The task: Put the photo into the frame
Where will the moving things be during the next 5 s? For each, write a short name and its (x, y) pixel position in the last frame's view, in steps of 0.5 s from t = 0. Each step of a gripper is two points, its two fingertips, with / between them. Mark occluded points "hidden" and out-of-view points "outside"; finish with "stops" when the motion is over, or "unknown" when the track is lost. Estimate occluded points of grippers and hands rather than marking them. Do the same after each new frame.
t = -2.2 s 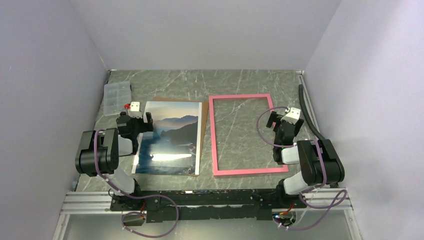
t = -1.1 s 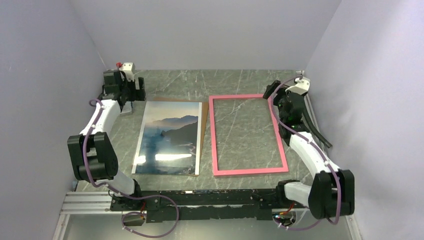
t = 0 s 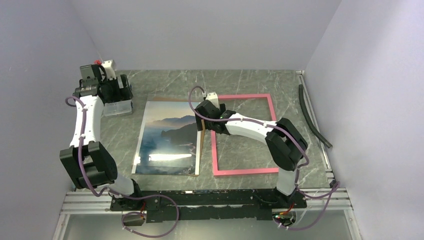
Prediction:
pink wooden picture frame: (247, 134) (247, 134) (243, 131) (229, 117) (217, 105) (212, 111) (212, 113) (217, 113) (223, 112) (230, 110) (237, 110)
robot's left gripper: (116, 98)/(133, 96) (120, 106)/(137, 102) (130, 110)/(146, 108) (149, 116)/(163, 117) (160, 107)/(173, 109) (175, 101)/(187, 104) (184, 100)/(196, 104) (193, 95)/(205, 100) (203, 90)/(215, 95) (211, 84)/(223, 89) (206, 87)/(219, 92)
robot's right gripper: (202, 124)/(219, 121) (207, 131)/(219, 129) (210, 130)/(214, 130) (196, 109)/(200, 110) (191, 86)/(195, 88) (190, 89)/(193, 91) (195, 85)/(199, 90) (204, 83)/(215, 94) (216, 92)/(231, 97) (223, 99)/(235, 100) (237, 97)/(244, 97)

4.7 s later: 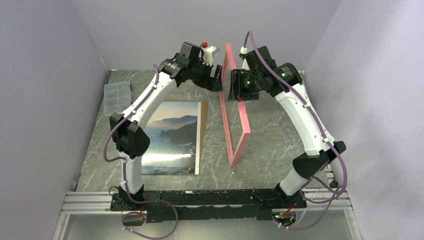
pink wooden picture frame: (233, 109) (240, 110) (241, 112) (234, 116) (232, 119) (232, 121) (231, 124) (232, 125) (237, 126) (241, 126) (241, 126)
landscape photo: (170, 138) (170, 138) (170, 138) (168, 138) (164, 138) stops
brown backing board: (174, 137) (174, 137) (174, 137) (172, 137) (168, 137) stops
clear plastic sheet: (170, 138) (170, 138) (170, 138) (168, 138) (164, 138) stops
robot's left gripper: (210, 84)/(223, 89) (197, 91)/(211, 98) (187, 106)/(200, 114) (184, 108)/(197, 115) (181, 116)/(192, 125) (182, 118)/(192, 126) (184, 117)/(194, 126) (185, 117)/(194, 126) (193, 123)/(202, 133) (180, 111)/(192, 121) (111, 103)/(126, 106)
robot's right gripper: (229, 99)/(240, 99) (246, 97)/(250, 97) (261, 103)/(266, 104) (258, 119)/(263, 120) (261, 126)/(265, 126) (262, 131)/(266, 131) (262, 133)/(266, 134) (260, 133)/(270, 134) (258, 122)/(273, 126) (237, 116)/(254, 119) (206, 113)/(223, 115)

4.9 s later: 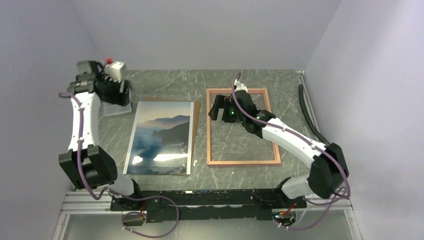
clear plastic sheet: (161, 138) (161, 138) (161, 138) (161, 138) (161, 138) (162, 138) (163, 138) (163, 137) (164, 136) (165, 134) (167, 132)
robot's left gripper: (116, 98)/(130, 101) (106, 134)/(119, 136) (120, 135)/(130, 137) (128, 132)/(138, 135) (115, 127)/(125, 129) (121, 131)/(130, 134) (126, 130)/(134, 133) (126, 130)/(134, 133) (126, 130)/(134, 133) (129, 132)/(136, 135) (129, 134)/(137, 137)
robot's right gripper: (209, 114)/(226, 115) (182, 127)/(198, 127) (182, 131)/(197, 131) (182, 133)/(197, 134) (183, 133)/(197, 135) (182, 138)/(197, 139) (181, 141)/(195, 142) (182, 140)/(195, 142) (176, 131)/(187, 134) (172, 126)/(181, 131) (178, 129)/(184, 131)

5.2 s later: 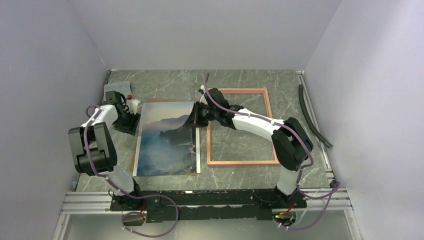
pink wooden picture frame: (241, 126) (241, 126) (241, 126) (241, 126) (241, 126) (241, 126) (236, 130) stops
clear plastic sheet: (169, 131) (193, 114) (226, 117) (235, 125) (238, 127) (237, 130) (230, 134) (227, 123) (224, 112) (222, 113) (224, 121)
robot's left gripper: (126, 132)/(135, 135) (131, 118)/(141, 122) (173, 117)/(181, 124) (193, 114)/(202, 120) (200, 116)/(209, 120) (206, 119)/(210, 121) (204, 117)/(207, 118) (198, 113)/(204, 116) (170, 102)/(178, 104) (173, 111)/(179, 112) (178, 117)/(184, 119)
robot's right gripper: (184, 126)/(184, 126) (210, 102)/(210, 102) (251, 114)/(251, 114) (260, 126)/(260, 126) (263, 129)/(263, 129) (262, 134)/(262, 134) (252, 140)/(252, 140) (251, 125)/(251, 125) (244, 110)/(244, 110) (243, 109)/(243, 109) (246, 129)/(246, 129)

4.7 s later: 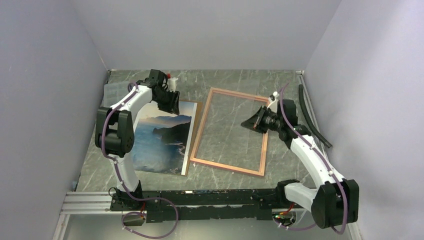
clear plastic sheet: (222, 118) (226, 123) (229, 129) (231, 129) (232, 130) (233, 130) (233, 129) stops
robot's left gripper: (173, 113)/(179, 114) (184, 120)/(189, 122) (188, 124)/(192, 126) (189, 125)/(193, 127) (189, 126)/(193, 128) (190, 125)/(194, 127) (192, 126)/(195, 128) (193, 126)/(196, 128) stops
robot's right gripper: (242, 123)/(242, 123) (249, 131)/(249, 131) (251, 137)/(252, 138) (253, 138)/(253, 138) (253, 141)/(253, 141) (253, 142)/(253, 142) (255, 138)/(255, 138) (255, 136)/(255, 136) (255, 134)/(255, 134) stops

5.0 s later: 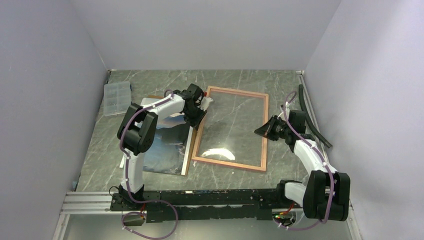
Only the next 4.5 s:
robot's right gripper: (256, 131)/(256, 131) (255, 129)/(255, 129) (252, 127)/(252, 127) (251, 122)/(251, 122) (248, 120)/(248, 120) (250, 123)/(250, 123) (253, 129)/(253, 129) (253, 129)/(253, 129) (251, 128)/(260, 136) (253, 129)/(266, 137)

